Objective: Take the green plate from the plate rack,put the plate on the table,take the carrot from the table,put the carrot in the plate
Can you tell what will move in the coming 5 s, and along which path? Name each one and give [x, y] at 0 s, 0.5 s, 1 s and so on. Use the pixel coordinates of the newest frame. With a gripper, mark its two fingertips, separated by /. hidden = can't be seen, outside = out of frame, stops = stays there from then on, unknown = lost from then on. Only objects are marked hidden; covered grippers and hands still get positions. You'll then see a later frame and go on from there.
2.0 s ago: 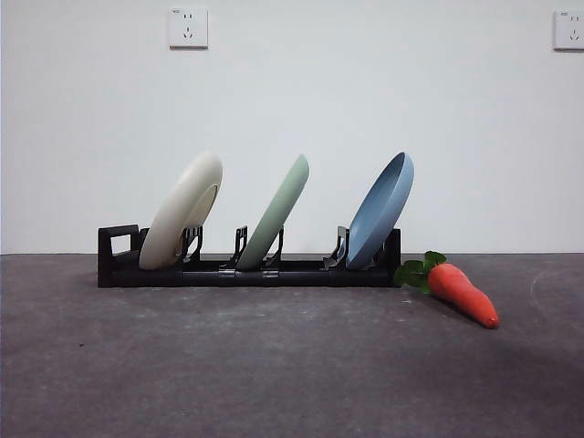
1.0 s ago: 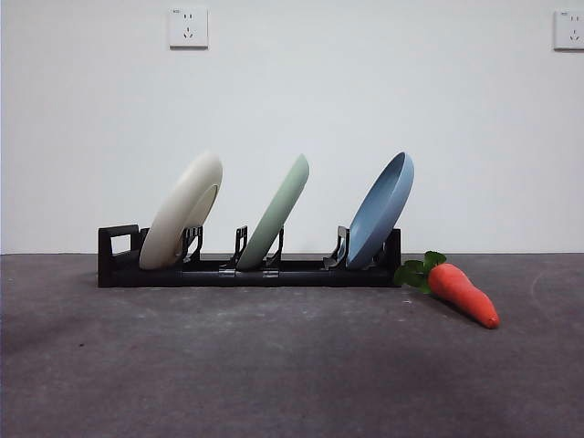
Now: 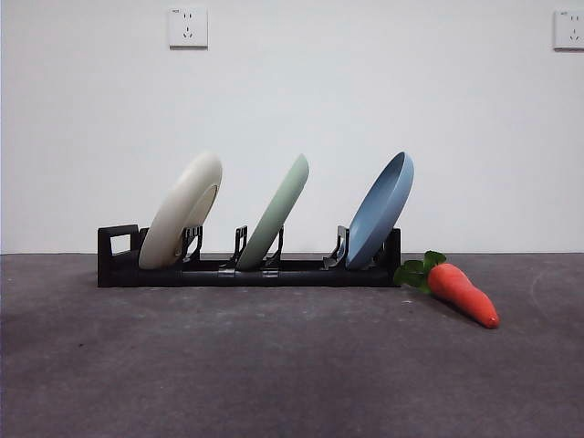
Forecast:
green plate: [274, 213] [274, 213] [274, 213] [274, 213] [274, 213] [277, 192] [285, 104] [281, 88] [254, 264] [271, 321] [275, 325]
left gripper: outside outside [256, 98]/[312, 68] [269, 177]/[324, 168] [287, 190]/[305, 191] [295, 166]/[304, 169] [304, 58]/[313, 61] [310, 48]/[317, 52] [275, 269]/[279, 281] [290, 345]/[295, 378] [339, 173]/[373, 183]
right gripper: outside outside outside outside outside outside outside outside outside [516, 52]/[582, 82] [475, 132]/[547, 164]

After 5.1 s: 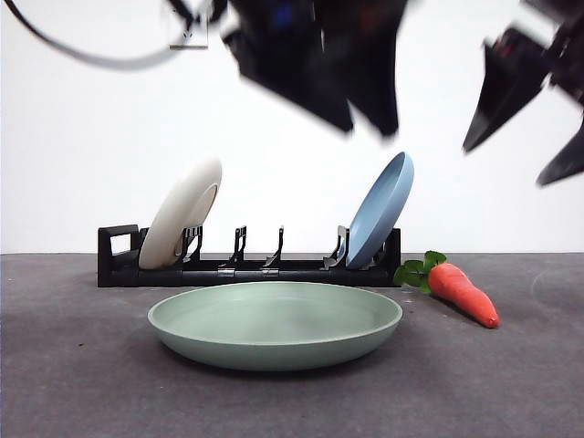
orange carrot with green leaves: [452, 288] [452, 288] [442, 273] [355, 256] [268, 297] [264, 305] stops
left gripper: [349, 130]/[391, 135] outside outside outside outside outside [192, 39]/[229, 21] [186, 43]/[205, 35] [196, 34]/[205, 31] [202, 23]/[211, 21] outside
right gripper: [465, 151]/[538, 183] [425, 294]/[498, 300] [443, 292]/[476, 283] [357, 280]/[395, 269] [270, 307]/[320, 302] [314, 198]/[389, 228] [494, 34]/[553, 100] [554, 23]/[574, 48] [561, 35]/[573, 37] stops

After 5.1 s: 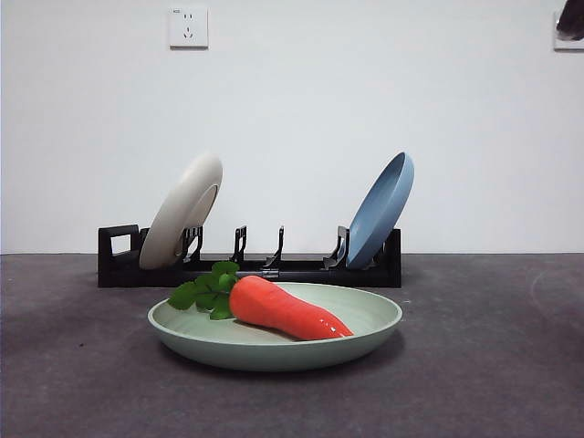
right gripper: [561, 35]/[573, 37] [561, 35]/[573, 37] [561, 35]/[573, 37] [561, 35]/[573, 37] [561, 35]/[573, 37] [561, 35]/[573, 37] [562, 10]/[573, 12] outside outside outside outside

